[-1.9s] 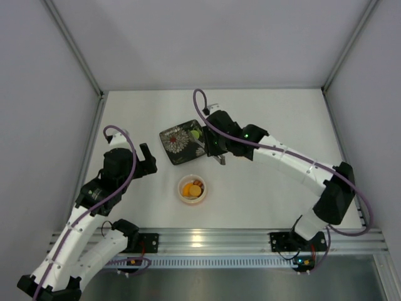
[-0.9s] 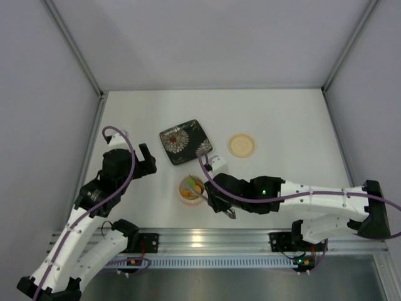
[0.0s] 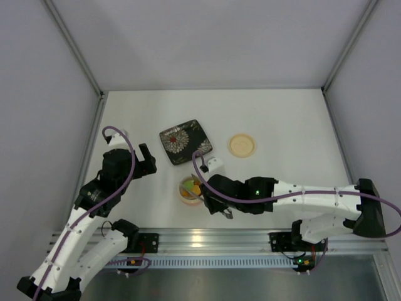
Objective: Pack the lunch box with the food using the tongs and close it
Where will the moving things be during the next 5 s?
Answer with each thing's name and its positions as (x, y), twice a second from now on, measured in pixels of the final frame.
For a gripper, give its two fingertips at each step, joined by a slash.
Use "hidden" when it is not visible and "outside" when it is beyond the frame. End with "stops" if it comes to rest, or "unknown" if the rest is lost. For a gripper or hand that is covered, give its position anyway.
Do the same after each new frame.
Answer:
metal tongs: (209, 198) (234, 163) (264, 145) (289, 142) (284, 146) stops
round cream lid: (242, 145) (242, 145) (242, 145) (242, 145) (242, 145) (242, 145) (242, 145) (241, 146) (237, 148) (222, 126) (231, 128)
robot's left gripper: (131, 164)/(154, 159) (131, 164)/(154, 159) (131, 164)/(154, 159) (131, 164)/(154, 159) (131, 164)/(154, 159) (131, 164)/(154, 159) (131, 164)/(154, 159) (132, 164)/(155, 159) (132, 164)/(155, 159) (152, 160)/(171, 157) (182, 140)/(190, 138)
robot's right gripper: (206, 204)/(214, 198) (213, 187)/(223, 183) (269, 137)/(281, 142) (279, 145)/(290, 152) (274, 153)/(288, 160) (257, 134)/(268, 137) (252, 148)/(258, 149) (253, 150)/(255, 150) (249, 151)/(249, 151) (226, 131)/(226, 131) (230, 136)/(230, 136)

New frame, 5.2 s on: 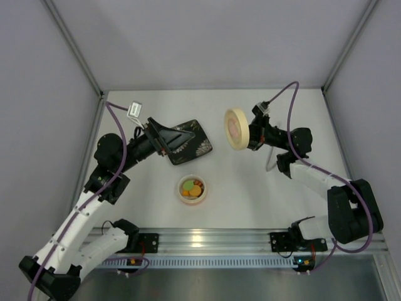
round cream lid: (237, 129) (237, 143) (234, 140) (235, 130) (236, 128) (237, 128) stops
robot's left gripper: (189, 135)/(194, 133) (218, 137)/(223, 131) (226, 139)/(231, 131) (228, 145)/(233, 140) (221, 142)/(225, 140) (226, 139)/(232, 137) (227, 135)/(232, 133) (230, 136)/(236, 134) (233, 134)/(238, 132) stops
robot's right gripper: (230, 138)/(230, 138) (235, 138)/(235, 138) (232, 135)/(232, 135) (232, 129)/(232, 129) stops

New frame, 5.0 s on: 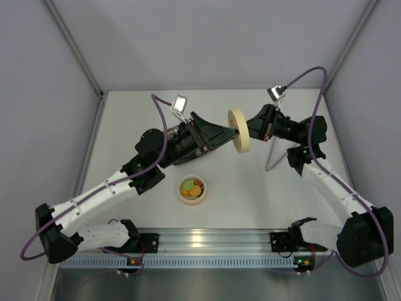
round cream lid: (239, 130) (240, 131) (239, 131) (238, 131) (239, 131) (239, 131) (239, 131) (238, 131) (230, 130) (212, 140) (192, 165)
robot's left gripper: (236, 134)/(239, 130) (236, 135)/(238, 133) (237, 139)/(240, 135) (238, 140)/(241, 137) (237, 139)/(242, 135) (238, 138)/(241, 135) (238, 138)/(241, 135) (238, 138)/(241, 136) (231, 137)/(235, 135) (210, 144)/(217, 142) (182, 171)/(194, 170)
robot's right gripper: (233, 130)/(233, 130) (233, 129)/(233, 129) (233, 129)/(233, 129) (233, 128)/(233, 128) (233, 129)/(233, 129) (234, 129)/(234, 129) (234, 129)/(234, 129) (234, 128)/(234, 127) (237, 125)/(237, 125) (244, 123)/(246, 123) (249, 134)/(252, 133)

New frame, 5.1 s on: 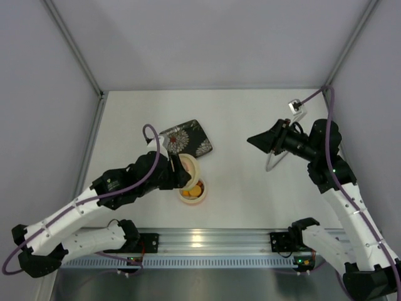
round cream lid: (187, 171) (190, 183) (191, 185) stops
robot's left gripper: (177, 177)/(190, 177) (179, 187)/(193, 189) (182, 186)/(196, 187) (183, 188)/(196, 189) (183, 189)/(196, 191) (181, 186)/(194, 189) (182, 187)/(196, 190) (182, 189)/(195, 192) (182, 188)/(196, 192) (183, 185)/(199, 189) (183, 183)/(200, 187)
robot's right gripper: (248, 139)/(252, 138) (248, 147)/(252, 147) (248, 150)/(252, 149) (248, 150)/(252, 150) stops

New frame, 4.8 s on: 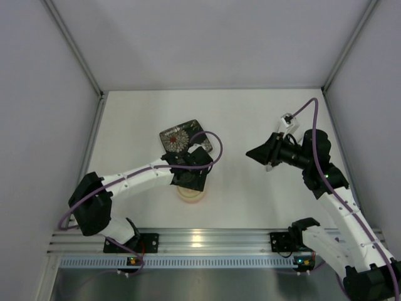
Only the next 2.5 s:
robot's left gripper: (182, 184)/(199, 188) (185, 181)/(202, 185) (186, 180)/(204, 184) (185, 168)/(203, 171) (161, 139)/(185, 139) (152, 139)/(175, 139)
robot's right gripper: (247, 153)/(250, 152) (247, 153)/(251, 152) (247, 154)/(250, 154) (247, 155)/(250, 155) (246, 156)/(254, 155) (247, 158)/(261, 155)

